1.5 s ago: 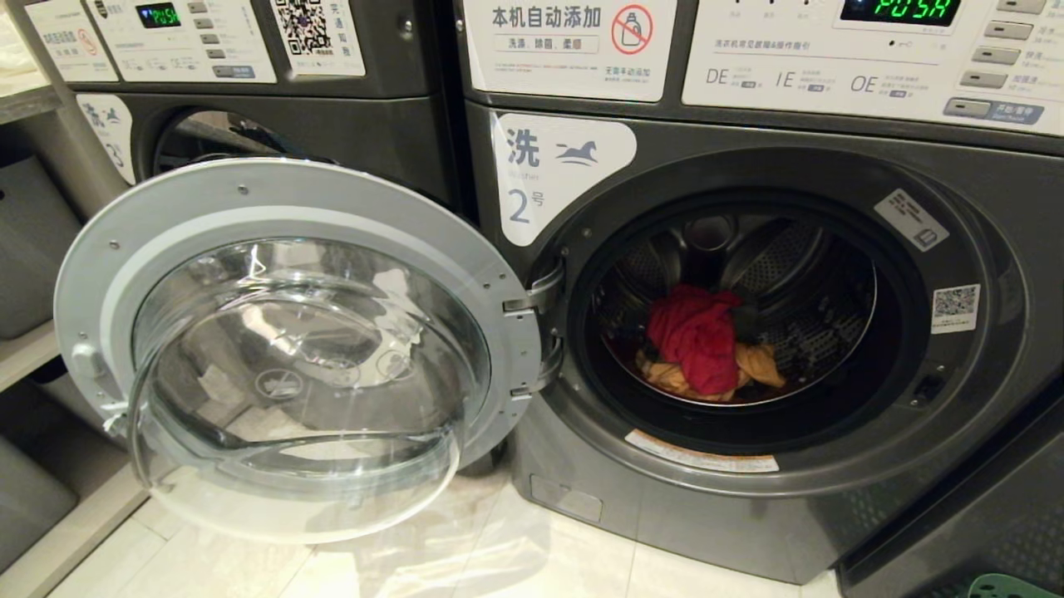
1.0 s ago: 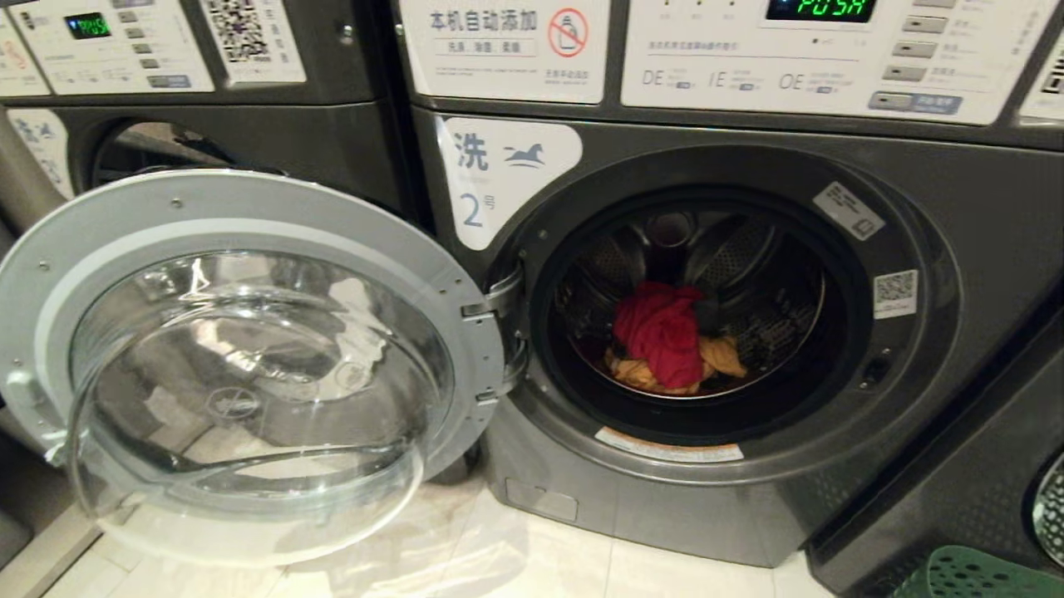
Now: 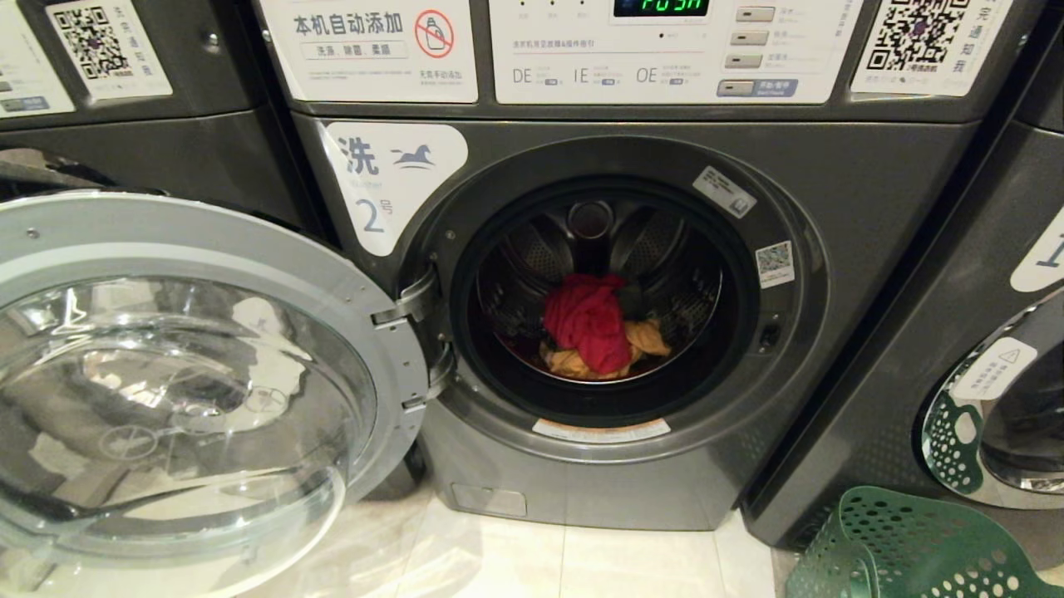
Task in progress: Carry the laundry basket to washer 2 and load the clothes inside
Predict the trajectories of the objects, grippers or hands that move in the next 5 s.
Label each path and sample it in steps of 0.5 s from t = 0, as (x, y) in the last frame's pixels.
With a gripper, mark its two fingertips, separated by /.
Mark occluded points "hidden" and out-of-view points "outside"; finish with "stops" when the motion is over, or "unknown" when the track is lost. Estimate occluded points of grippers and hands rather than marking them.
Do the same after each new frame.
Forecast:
round glass washer door: (153, 395) (175, 368) (198, 341) (216, 319) (216, 319) (216, 319) (211, 321) (206, 341) (248, 369) (417, 321) (586, 272)
robot's left gripper: outside outside outside outside outside outside (47, 175)/(50, 174) (81, 212)/(84, 211) (152, 220)/(154, 219) (392, 231)/(395, 230) (606, 104)/(610, 103)

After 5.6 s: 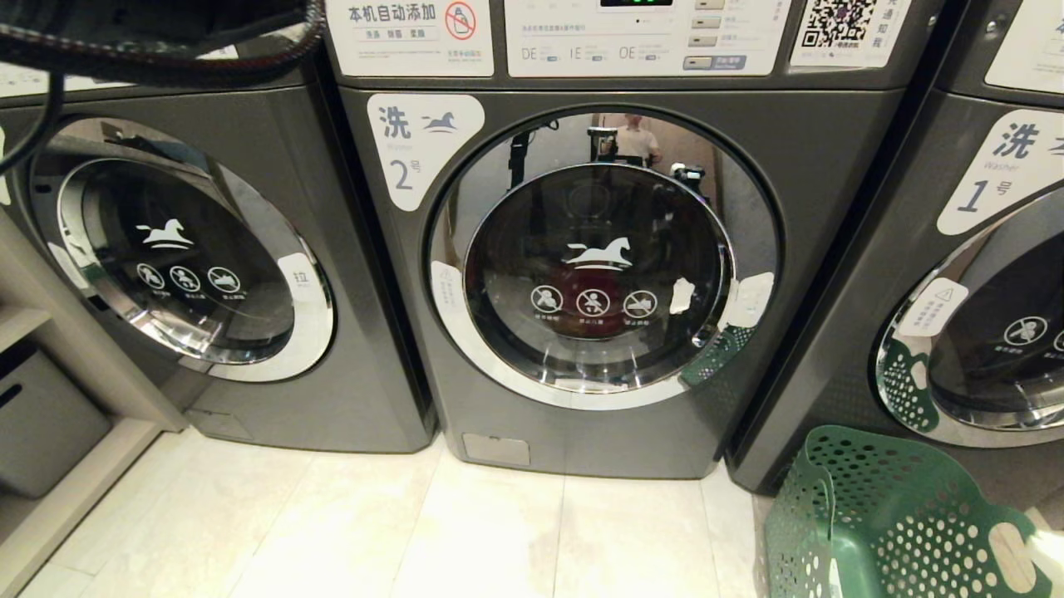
robot's left gripper: (311, 0)/outside (77, 109)/(84, 109) outside outside outside outside outside outside outside outside outside
robot's right gripper: (1036, 535)/(1039, 533) (798, 331)/(800, 331) (751, 288)/(753, 288) (746, 297)/(748, 297) (751, 292)/(753, 292) (740, 330)/(742, 329) (775, 295)/(777, 294) (789, 272)/(792, 271) (807, 227)/(810, 226) (845, 102)/(848, 102) (771, 41)/(774, 41)

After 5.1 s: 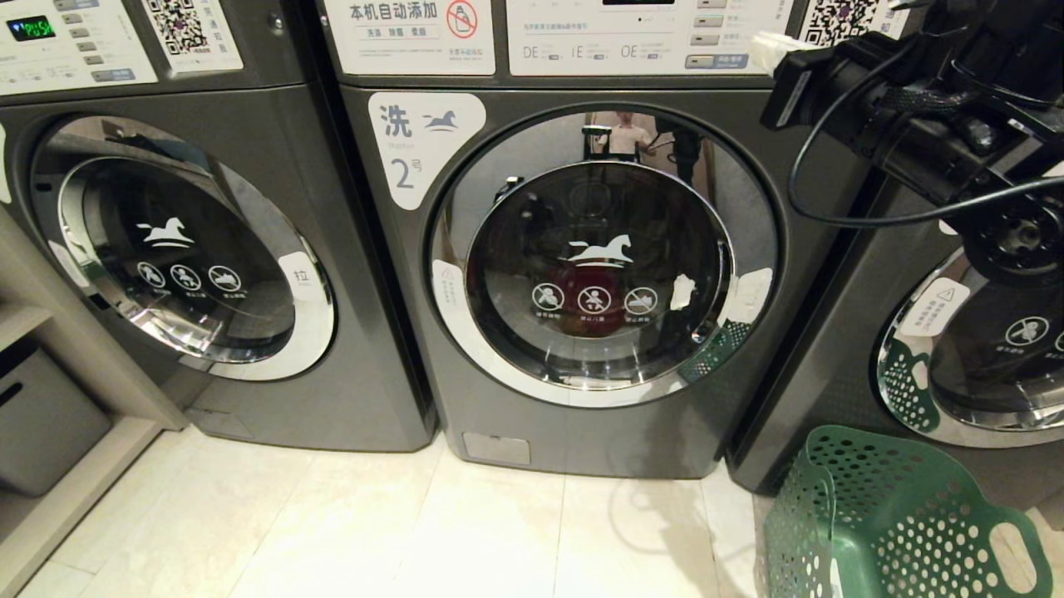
robot's right gripper: (763, 36)/(767, 36) (737, 5)/(740, 4) (714, 6)/(717, 6) (706, 29)/(709, 28) (718, 28)/(721, 27) (724, 19)/(727, 19) (716, 48)/(719, 47) (713, 48)/(716, 47) (706, 57)/(709, 56) (723, 58)/(726, 58) (738, 61)/(741, 60)

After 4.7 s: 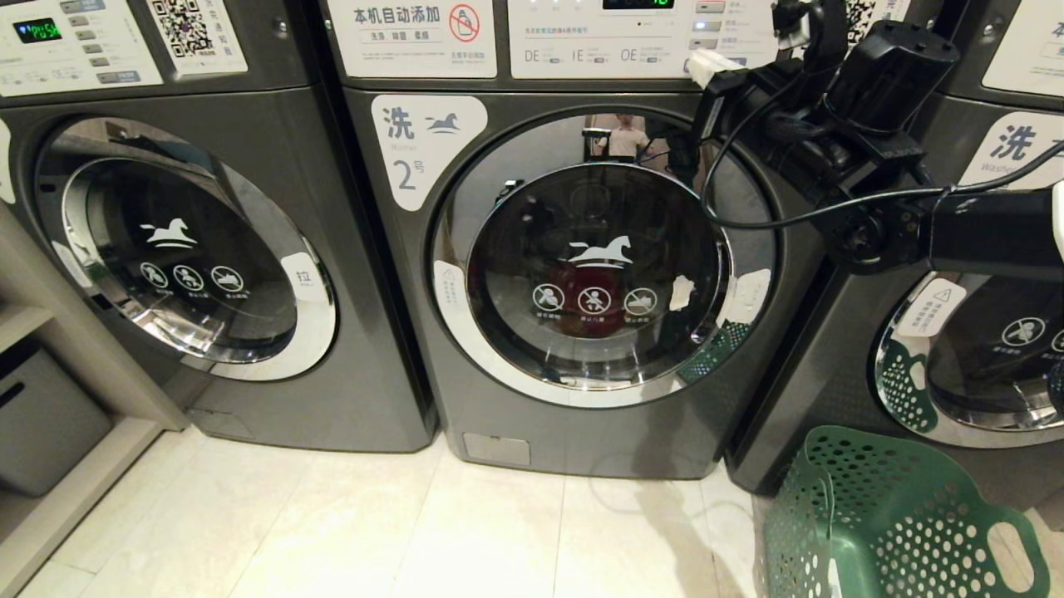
robot's right gripper: (730, 56)/(733, 56) (729, 77)/(732, 76) (718, 64)/(721, 64) (718, 60)/(721, 59) (723, 42)/(726, 41) (715, 49)/(718, 49) (713, 61)/(716, 61) (721, 59)/(724, 58) (729, 56)/(732, 56) (735, 68)/(738, 68) (735, 183)/(738, 182)

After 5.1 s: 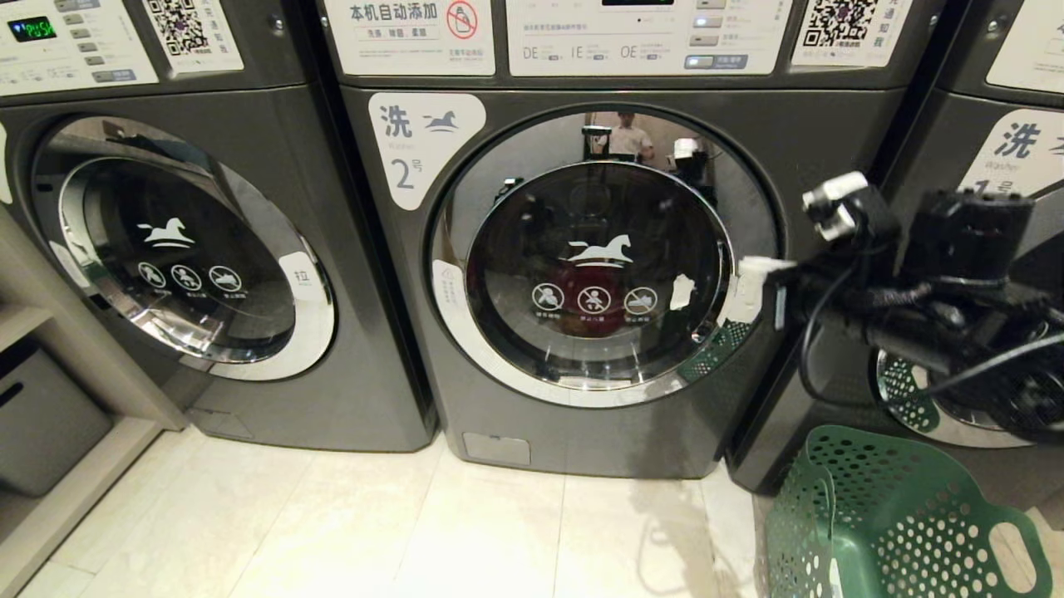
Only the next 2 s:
robot's right gripper: (750, 259)/(752, 258) (898, 533)/(901, 532) outside outside outside

